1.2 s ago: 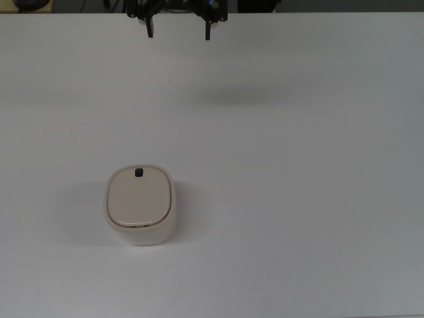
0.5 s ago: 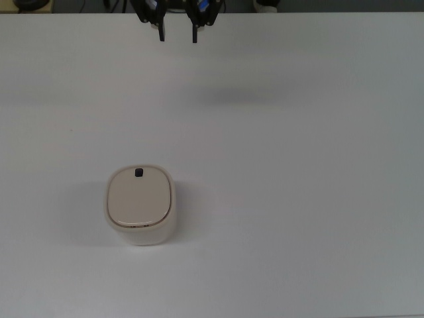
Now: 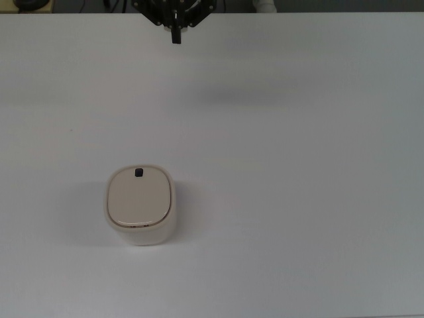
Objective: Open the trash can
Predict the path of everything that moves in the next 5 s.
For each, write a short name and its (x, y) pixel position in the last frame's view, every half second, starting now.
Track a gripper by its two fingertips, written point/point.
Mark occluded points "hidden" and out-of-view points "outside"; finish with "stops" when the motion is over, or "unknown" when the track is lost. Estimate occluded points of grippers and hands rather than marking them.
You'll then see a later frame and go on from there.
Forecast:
white trash can lid: (139, 196) (139, 196) (139, 196) (139, 196) (139, 196) (138, 197) (137, 201) (135, 211) stops
gripper: (177, 42)/(178, 42) (157, 71)/(157, 71) (144, 137)/(145, 137) (141, 162)/(141, 162) (138, 175)/(138, 175) (134, 176)/(135, 176) (129, 176)/(129, 176) (122, 140)/(123, 140) (144, 83)/(145, 83) (176, 53)/(176, 53) (174, 50)/(193, 51)

